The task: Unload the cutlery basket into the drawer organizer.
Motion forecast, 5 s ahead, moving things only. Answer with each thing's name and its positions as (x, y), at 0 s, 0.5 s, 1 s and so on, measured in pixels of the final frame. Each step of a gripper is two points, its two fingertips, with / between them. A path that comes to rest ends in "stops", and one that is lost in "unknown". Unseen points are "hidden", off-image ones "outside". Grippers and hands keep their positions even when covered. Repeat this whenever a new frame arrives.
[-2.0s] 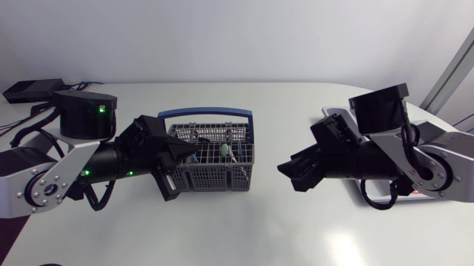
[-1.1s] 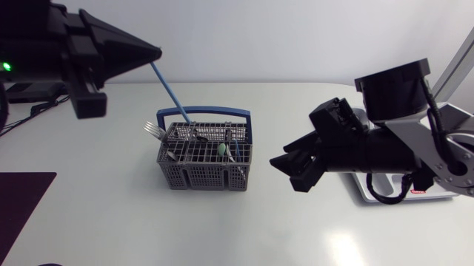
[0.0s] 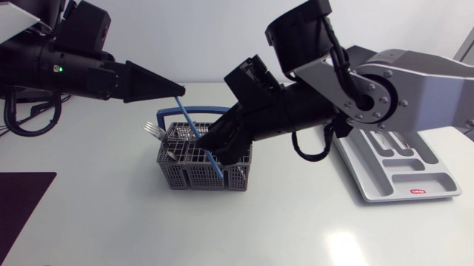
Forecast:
blue chopstick: (199, 137) (198, 137) (219, 140) (267, 145) (309, 147) (350, 150) (357, 152) (355, 155) stops
blue chopstick: (238, 151) hidden hidden (238, 151) (238, 151) (238, 151) (238, 151) (238, 151) (239, 148) (239, 143) (239, 138)
robot's left gripper: (182, 93)/(183, 93) (184, 95)/(185, 96) (176, 57)/(184, 54) (170, 37)/(193, 39) (203, 105)/(226, 127) (204, 136)/(222, 161) (222, 133)/(239, 162) (232, 136)/(243, 156) (239, 144)/(244, 153) (241, 145)/(243, 148) (238, 126)/(240, 129)
robot's right gripper: (194, 146)/(208, 132) (197, 147)/(201, 143) (205, 162)/(206, 161) (309, 132)/(309, 132) (368, 141)/(368, 140) (359, 152)/(359, 152) (346, 154)/(364, 153) (340, 158)/(361, 154) (333, 160)/(355, 154) (333, 163)/(355, 157) (329, 159)/(351, 151)

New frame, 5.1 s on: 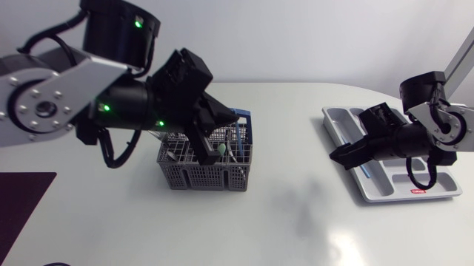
blue chopstick: (239, 137) (250, 134) (261, 131) (262, 135) (262, 139) (262, 143) (306, 144) (350, 145) (357, 152) (355, 157) (355, 157)
robot's left gripper: (237, 116)/(239, 120) (235, 49)/(238, 53) (254, 100)/(256, 101) (258, 100)/(260, 100) (255, 99)/(258, 99) (250, 72)/(266, 68) (214, 28)/(239, 18) (183, 81)/(207, 94) (169, 101)/(191, 120) (152, 114)/(174, 139) (154, 138)/(172, 167)
robot's right gripper: (328, 158)/(350, 149) (311, 150)/(331, 133) (282, 161)/(297, 140) (263, 154)/(273, 142) (265, 150)/(266, 148) (265, 161)/(266, 160) (335, 152)/(336, 152) (357, 151)/(358, 151) (354, 157)/(363, 157) (317, 119)/(340, 113) (253, 148)/(275, 140)

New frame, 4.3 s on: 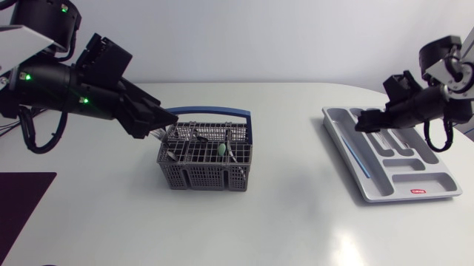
light green plastic spoon: (223, 157) (223, 157) (223, 157) (223, 157) (223, 157) (223, 157) (222, 157) (224, 154) (226, 151) (228, 147) (228, 142)
robot's left gripper: (158, 104)/(180, 126) (151, 134)/(171, 162) (155, 137)/(173, 168) (153, 138)/(171, 168) (154, 137)/(172, 166) (156, 137)/(174, 166) (156, 138)/(174, 166) (157, 139)/(175, 166) (160, 140)/(178, 168) stops
robot's right gripper: (351, 129)/(371, 126) (268, 135)/(291, 127) (231, 154)/(252, 144) (215, 147)/(233, 141) (213, 148)/(230, 142) (213, 149)/(227, 145) (217, 149)/(224, 146) (219, 151)/(221, 150) (217, 149)/(217, 149) (225, 137)/(225, 137) (225, 135)/(225, 135)

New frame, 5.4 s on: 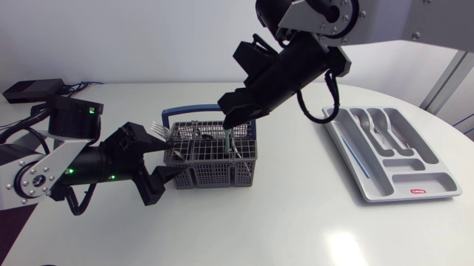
light green plastic spoon: (227, 138) (300, 127) (373, 116) (417, 143) (441, 175) (423, 187) stops
robot's left gripper: (172, 146)/(188, 176) (185, 150)/(200, 180) (185, 152)/(201, 182) (187, 155)/(202, 185) (190, 155)/(206, 186) (188, 154)/(204, 187) (185, 152)/(201, 184) (181, 139)/(201, 169) (188, 128)/(210, 154) (185, 125)/(207, 151) (190, 122)/(212, 147)
robot's right gripper: (225, 129)/(225, 129) (233, 113)/(233, 113) (379, 91)/(379, 91) (440, 148)/(440, 148) (441, 170)/(441, 170) (414, 181)/(422, 180) (392, 164)/(412, 156) (310, 155)/(329, 142) (267, 155)/(286, 145) (244, 142)/(266, 136) (238, 134)/(251, 133)

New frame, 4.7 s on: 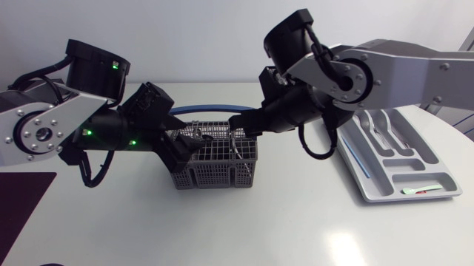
robot's left gripper: (185, 125)/(207, 151) (193, 123)/(213, 148) (196, 125)/(213, 152) (197, 125)/(214, 152) (198, 126)/(214, 153) (198, 126)/(214, 153) (198, 126)/(215, 153) (199, 128)/(215, 154) (200, 129)/(216, 156) (203, 132)/(218, 159) (203, 132)/(219, 159)
robot's right gripper: (244, 132)/(258, 130) (235, 139)/(248, 139) (230, 140)/(243, 140) (229, 143)/(239, 142) (233, 143)/(239, 143) (231, 141)/(236, 141) (231, 142)/(236, 142) (232, 142)/(234, 142) (231, 141)/(232, 141) (230, 140)/(230, 140) (228, 136)/(228, 136)

